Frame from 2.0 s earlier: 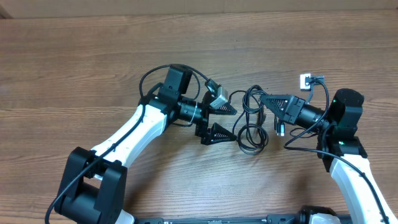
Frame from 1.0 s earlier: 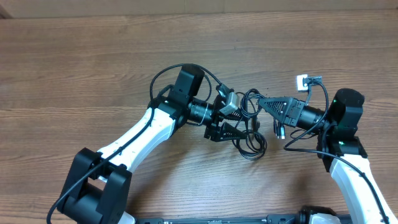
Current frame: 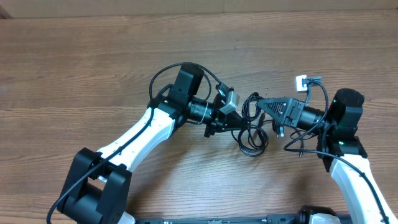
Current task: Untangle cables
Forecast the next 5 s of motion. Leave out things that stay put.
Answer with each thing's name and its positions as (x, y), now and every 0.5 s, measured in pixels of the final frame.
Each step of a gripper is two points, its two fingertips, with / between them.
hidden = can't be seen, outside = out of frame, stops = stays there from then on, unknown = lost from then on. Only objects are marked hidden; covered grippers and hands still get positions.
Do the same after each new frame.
tangled black cables: (255, 124) (248, 118) (241, 113) (236, 110) (237, 108) (244, 113) (248, 115) stops
robot's left gripper: (248, 127)/(248, 127) (244, 121)/(244, 121) (233, 111)/(233, 111) (228, 109)/(228, 109) (231, 106)/(231, 107) (241, 112)/(241, 112) (247, 116)/(247, 116) (249, 116)/(249, 116) (251, 117)/(251, 117) (251, 117)/(251, 117) (247, 107)/(256, 130)
robot's right gripper: (259, 103)/(261, 104) (258, 101)/(262, 103) (258, 100)/(264, 101) (259, 100)/(267, 105) (256, 102)/(264, 106) (248, 104)/(257, 105) stops

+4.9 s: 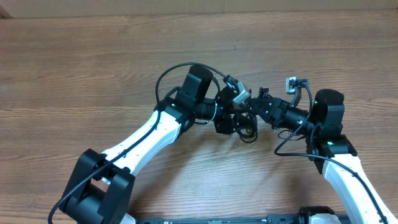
tangled black cables: (250, 116) (251, 117) (248, 121) (244, 126) (241, 132) (238, 137) (234, 140) (233, 141) (231, 142) (224, 133) (215, 126)
robot's left gripper: (249, 111)/(254, 124) (237, 103)/(243, 124) (233, 99)/(235, 123) (233, 90)/(233, 121) (231, 88)/(231, 120) (231, 90)/(229, 123) (243, 101)/(236, 135) (243, 114)/(239, 129) (241, 122)/(241, 122) (235, 116)/(235, 116) (221, 104)/(221, 104)
robot's right gripper: (250, 102)/(255, 103) (249, 104)/(255, 104) (244, 116)/(248, 111) (242, 124)/(244, 117) (238, 134)/(237, 125) (233, 141)/(231, 130) (228, 146)/(226, 134) (229, 147)/(226, 135) (228, 147)/(225, 135) (229, 151)/(225, 131) (224, 131)/(231, 117)

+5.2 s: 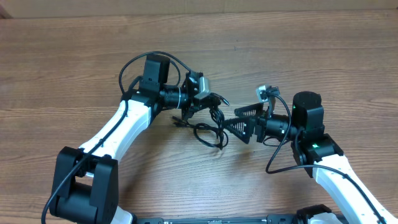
tangled black cables: (210, 123) (211, 114) (215, 117) (217, 118) (218, 116) (219, 116) (218, 115) (219, 116) (221, 117) stops
robot's left gripper: (220, 102)/(220, 102) (209, 97)/(209, 97) (219, 105)/(219, 105) (218, 103)/(218, 103) (218, 103)/(218, 103) (219, 104)/(219, 104) (219, 104)/(219, 104) (209, 100)/(229, 109) (215, 91)/(235, 102) (222, 93)/(240, 103) (215, 100)/(235, 107)
robot's right gripper: (224, 123)/(235, 112) (227, 113)/(243, 102) (233, 108)/(244, 100) (235, 108)/(246, 101) (236, 108)/(249, 99) (240, 105)/(242, 103) (241, 104)/(241, 104) (242, 104)/(242, 104) (246, 102)/(246, 102) stops

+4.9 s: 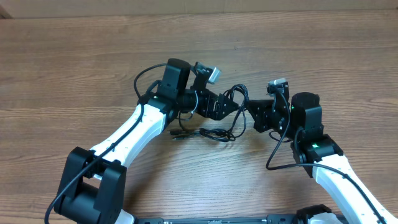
tangled black cables: (223, 118) (222, 119) (219, 122) (217, 125) (215, 115) (219, 113) stops
robot's left gripper: (218, 99)/(237, 107) (211, 99)/(233, 104) (208, 95)/(232, 100) (201, 100)/(226, 103) (208, 101)/(217, 102) (200, 101)/(225, 103) (195, 105)/(221, 108) (191, 104)/(217, 109) stops
robot's right gripper: (247, 103)/(247, 103) (243, 106)/(243, 106) (239, 108)/(239, 108) (235, 108)/(235, 108) (235, 107)/(235, 107) (238, 110)/(241, 109) (236, 116)/(251, 110) (230, 124)/(244, 117) (221, 129)/(233, 119) (223, 123)/(236, 114) (226, 122)/(239, 112)

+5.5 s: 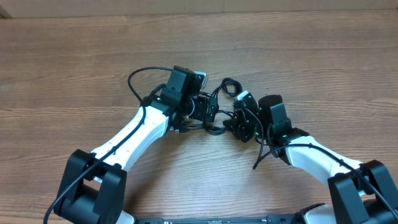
tangled black cables: (219, 113) (218, 113) (218, 113) (224, 110) (229, 107) (235, 104) (238, 96) (240, 97) (242, 101) (239, 101) (237, 102)
robot's left gripper: (191, 102)/(217, 108) (191, 102)/(217, 108) (191, 103)/(217, 108) (191, 103)/(217, 108) (191, 103)/(217, 108) (191, 103)/(217, 108) (191, 103)/(217, 108) (196, 101)/(221, 107) (207, 99)/(231, 106) (202, 95)/(227, 101) (197, 85)/(222, 90)
robot's right gripper: (226, 122)/(236, 114) (230, 119)/(230, 119) (225, 123)/(234, 116) (224, 124)/(231, 118) (227, 122)/(227, 122) (240, 114)/(240, 114) (249, 94)/(249, 94) (249, 88)/(249, 88) (249, 89)/(249, 89) (246, 96)/(246, 96) (243, 107)/(243, 107)

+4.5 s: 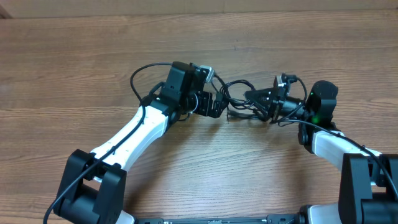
tangled black cables: (239, 101) (237, 102) (234, 107) (231, 111) (234, 113) (240, 113) (244, 115) (245, 119) (248, 122) (256, 123) (267, 108)
robot's left gripper: (202, 95)/(227, 101) (197, 85)/(222, 90) (198, 82)/(223, 87) (199, 80)/(224, 85) (194, 91)/(219, 95) (198, 97)/(223, 101) (207, 92)/(230, 97) (217, 90)/(241, 100) (217, 91)/(241, 102) (215, 94)/(240, 104) (221, 95)/(244, 109)
robot's right gripper: (246, 96)/(246, 96) (243, 107)/(243, 107) (240, 112)/(240, 112) (231, 119)/(231, 119) (237, 108)/(237, 108) (247, 98)/(246, 99) (246, 98)/(246, 100) (247, 97)/(246, 100) (246, 98)/(246, 101) (247, 95)/(247, 97) (256, 88)/(255, 91)

